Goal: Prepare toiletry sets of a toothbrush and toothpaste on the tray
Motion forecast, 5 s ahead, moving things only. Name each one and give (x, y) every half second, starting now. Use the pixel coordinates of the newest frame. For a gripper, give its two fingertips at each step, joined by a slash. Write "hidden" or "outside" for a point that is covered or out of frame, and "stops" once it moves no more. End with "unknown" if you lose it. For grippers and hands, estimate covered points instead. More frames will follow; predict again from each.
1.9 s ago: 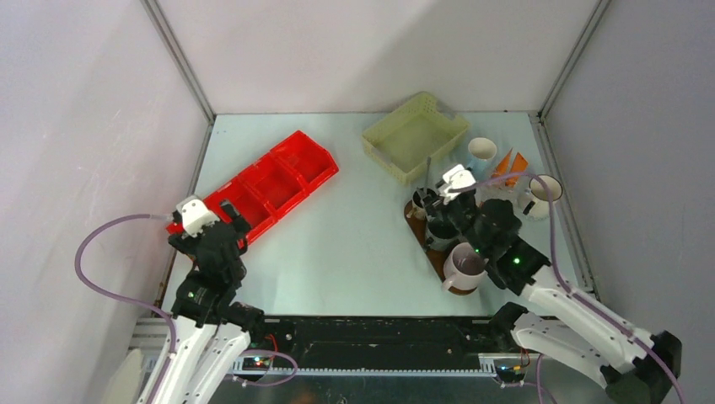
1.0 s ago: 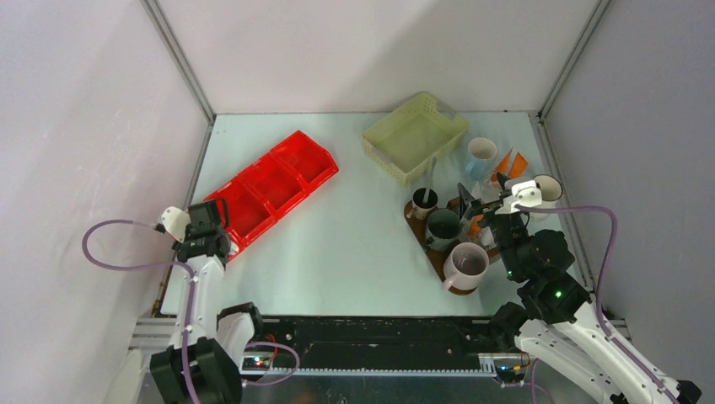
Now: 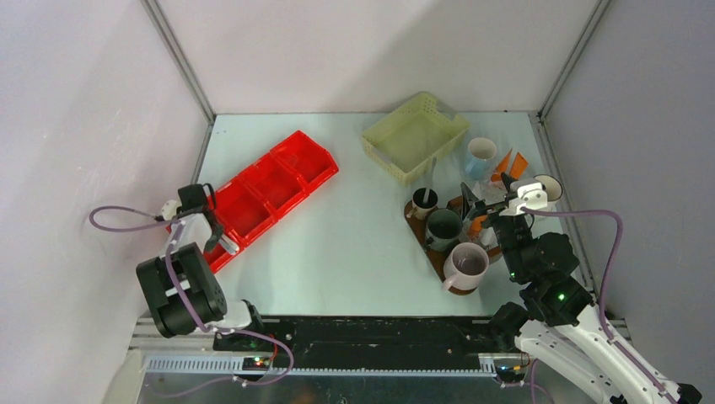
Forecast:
light blue toothbrush: (219, 232) (219, 232) (220, 232) (221, 233) (222, 226) (238, 196) (303, 179) (363, 194) (397, 199) (407, 202) (426, 200)
robot's left gripper: (209, 248)/(212, 243) (199, 234)/(204, 225) (210, 242)/(215, 234) (216, 240)/(217, 239) (206, 221)/(207, 220) (234, 183)/(234, 183) (310, 172)/(310, 172) (373, 193)/(373, 194) (402, 201)/(402, 202) (406, 204)/(407, 206) (355, 174)/(382, 201)
robot's right gripper: (462, 182)/(499, 172) (462, 182)/(499, 172) (458, 182)/(494, 171) (456, 182)/(492, 171) (457, 183)/(493, 171) (441, 191)/(474, 173) (419, 202)/(444, 178) (406, 200)/(425, 176) (398, 197)/(412, 176) (404, 189)/(404, 189) (428, 184)/(428, 184)

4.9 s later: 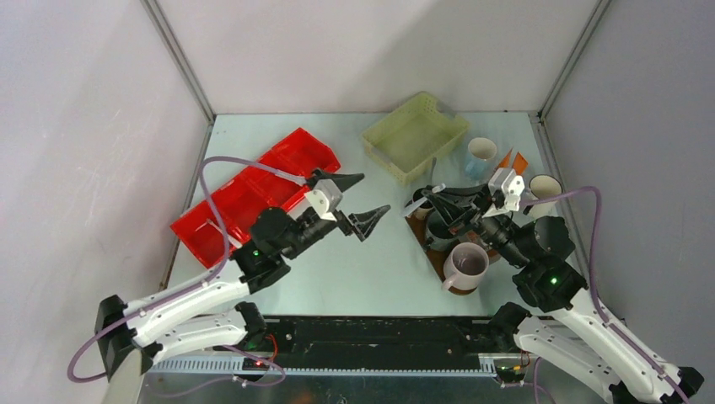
light blue toothbrush: (423, 201) (446, 196) (449, 207) stops
white toothbrush: (223, 233) hidden hidden hidden (223, 233) (223, 233) (223, 233) (220, 236) (219, 234) (220, 210) (261, 184)
robot's left gripper: (366, 175)/(389, 204) (252, 179)/(289, 179) (211, 214)/(246, 201) (204, 220)/(238, 204) (196, 234)/(224, 212) (200, 248)/(213, 230) (209, 244)/(217, 232) (217, 243)/(224, 232) (221, 235)/(221, 235) (215, 205)/(215, 205) (261, 178)/(262, 178)
robot's right gripper: (424, 186)/(424, 186) (445, 179)/(445, 178) (455, 187)/(455, 187) (445, 196)/(457, 196) (455, 186)/(483, 185) (471, 185)/(507, 184) (481, 191)/(521, 190) (482, 191)/(522, 190) (481, 192)/(521, 190) (478, 192)/(517, 188) (459, 198)/(495, 186)

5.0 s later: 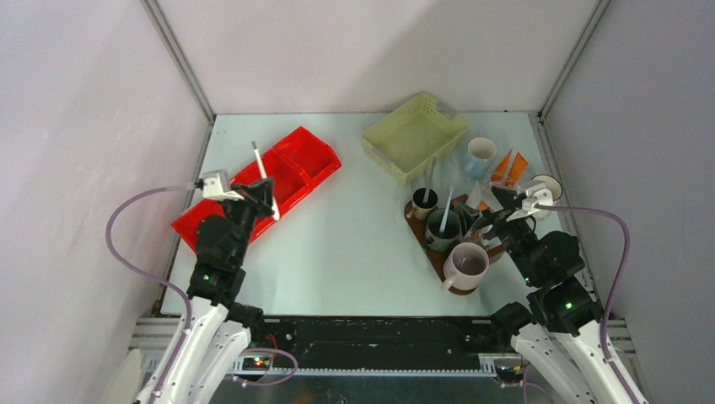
white toothbrush: (266, 182) (336, 183) (394, 194) (422, 202) (434, 203) (461, 212) (473, 232) (471, 236) (468, 240) stops
robot's left gripper: (270, 177)/(271, 177) (347, 183)/(348, 183) (403, 197)/(404, 197) (425, 211)/(425, 212) (405, 191)/(423, 221) (310, 170)/(344, 179) (219, 194)/(255, 182) (209, 203)/(244, 189) (198, 208)/(233, 192) (175, 231)/(207, 211) (177, 248)/(209, 225)
robot's right gripper: (456, 199)/(490, 187) (433, 205)/(458, 184) (415, 202)/(433, 180) (416, 192)/(422, 184) (430, 191)/(430, 191) (464, 197)/(464, 196) (476, 216)/(476, 216) (471, 230)/(473, 230) (464, 229)/(489, 229) (517, 221)/(557, 224) (546, 220)/(589, 233)

